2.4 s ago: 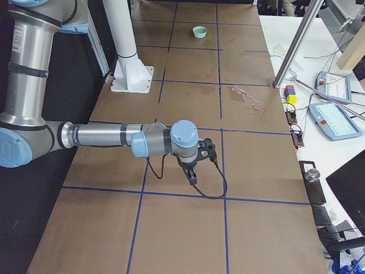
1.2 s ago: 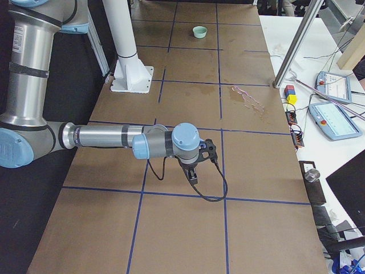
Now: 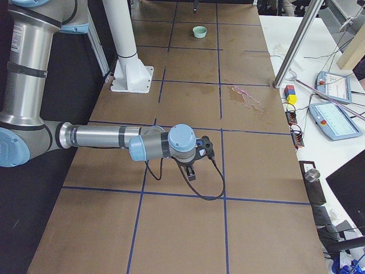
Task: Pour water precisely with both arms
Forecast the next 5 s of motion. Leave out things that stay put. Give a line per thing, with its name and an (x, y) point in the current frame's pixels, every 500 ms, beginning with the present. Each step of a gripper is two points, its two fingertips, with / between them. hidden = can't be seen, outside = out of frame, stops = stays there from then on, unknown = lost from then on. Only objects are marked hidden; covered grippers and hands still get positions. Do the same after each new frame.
pale green bowl: (200, 32) (200, 32) (200, 32) (200, 34) (203, 39) (204, 47) (200, 61) (200, 72) (201, 77) (202, 80) (202, 80)
robot's left gripper: (197, 12)/(196, 16) (200, 21)/(200, 25) (199, 25)/(199, 30) (199, 29)/(199, 30) (205, 32)/(205, 32) (204, 45)/(204, 45) (200, 58)/(200, 58) (201, 68)/(201, 69) (203, 73)/(203, 73) (203, 74)/(203, 75) (204, 69)/(203, 74)
robot's right gripper: (184, 157)/(190, 175) (183, 157)/(189, 176) (183, 157)/(189, 176) (183, 157)/(189, 176) (183, 156)/(189, 175) (183, 156)/(189, 174) (183, 156)/(189, 175) (183, 156)/(189, 175) (183, 156)/(189, 175) (183, 156)/(189, 174) (187, 150)/(193, 168)

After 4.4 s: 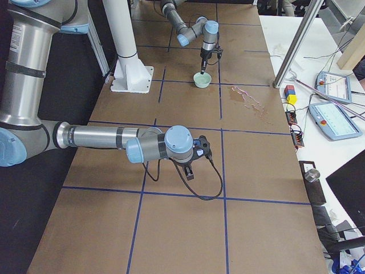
robot's left gripper: (203, 75)/(203, 75) (203, 71)/(203, 75) (202, 64)/(202, 69) (202, 61)/(202, 66) (203, 60)/(203, 65) (203, 60)/(203, 64) (203, 59)/(204, 64) (204, 59)/(205, 64) (203, 57)/(204, 62) stops
robot's right gripper: (183, 156)/(189, 174) (185, 152)/(191, 170) (194, 140)/(199, 156) (197, 135)/(200, 151) (196, 133)/(198, 150) (195, 135)/(197, 150) (192, 133)/(195, 148) (191, 135)/(192, 149) (188, 137)/(189, 151) (190, 139)/(190, 153) (191, 141)/(191, 154)

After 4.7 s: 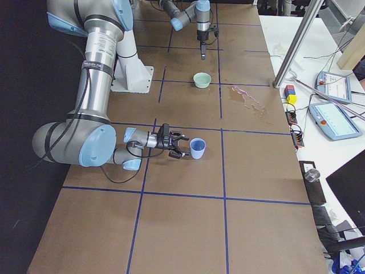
light blue cup: (197, 148) (197, 148) (197, 148) (197, 148) (197, 148) (197, 148) (198, 148) (199, 148) (203, 138) (207, 128) (208, 111)
robot's left gripper: (204, 56)/(204, 61) (204, 56)/(204, 61) (204, 56)/(204, 61) (204, 56)/(204, 60) (204, 56)/(204, 60) (204, 56)/(204, 60) (203, 54)/(204, 59) (202, 53)/(203, 57) (202, 52)/(203, 56) (202, 49)/(203, 53) (204, 48)/(204, 52)
robot's right gripper: (190, 140)/(190, 154) (192, 141)/(192, 155) (194, 142)/(194, 156) (197, 143)/(197, 157) (199, 143)/(199, 157) (200, 144)/(200, 158) (200, 144)/(200, 158) (201, 146)/(202, 157) (207, 133)/(209, 143) (214, 111)/(217, 119) (212, 91)/(215, 97)

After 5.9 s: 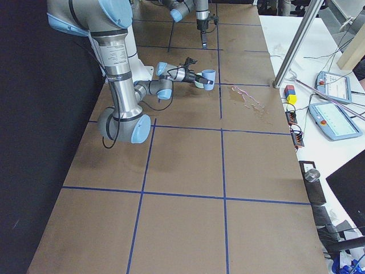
robot's right gripper: (209, 81)/(214, 84) (209, 80)/(214, 81) (209, 82)/(213, 80) (205, 83)/(210, 79) (203, 84)/(208, 78) stops

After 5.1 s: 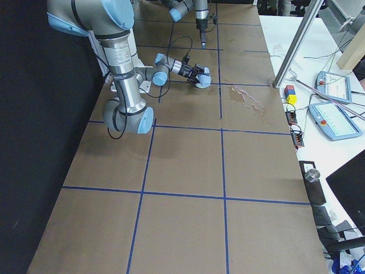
light blue cup: (204, 78) (204, 78) (205, 78) (205, 77) (204, 84) (203, 95) (201, 116) (199, 138) (198, 148) (197, 150) (197, 152)
robot's right gripper: (205, 84)/(210, 76) (206, 82)/(210, 78) (205, 79)/(209, 80) (206, 79)/(208, 83) (206, 84)/(208, 90) (204, 102)/(205, 111) (200, 135)/(201, 146) (199, 143)/(201, 154) (200, 146)/(202, 157) (200, 148)/(201, 159) (199, 151)/(201, 162)

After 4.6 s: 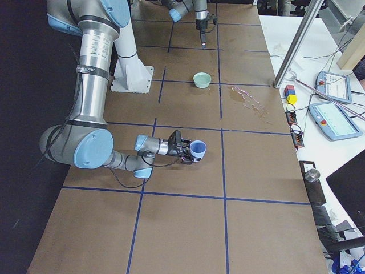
robot's left gripper: (204, 46)/(205, 50) (204, 45)/(205, 49) (204, 45)/(205, 49) (203, 45)/(205, 49) (203, 46)/(205, 50) (204, 48)/(205, 53) (205, 55)/(207, 60) (204, 62)/(207, 68) (201, 67)/(203, 73) (200, 72)/(202, 76) (198, 75)/(199, 79)
robot's right gripper: (200, 148)/(201, 159) (199, 151)/(200, 163) (198, 148)/(200, 163) (198, 143)/(201, 158) (200, 139)/(202, 154) (207, 133)/(209, 148) (224, 131)/(228, 147) (236, 130)/(241, 147) (223, 141)/(229, 159) (210, 147)/(219, 165) (206, 148)/(218, 166)

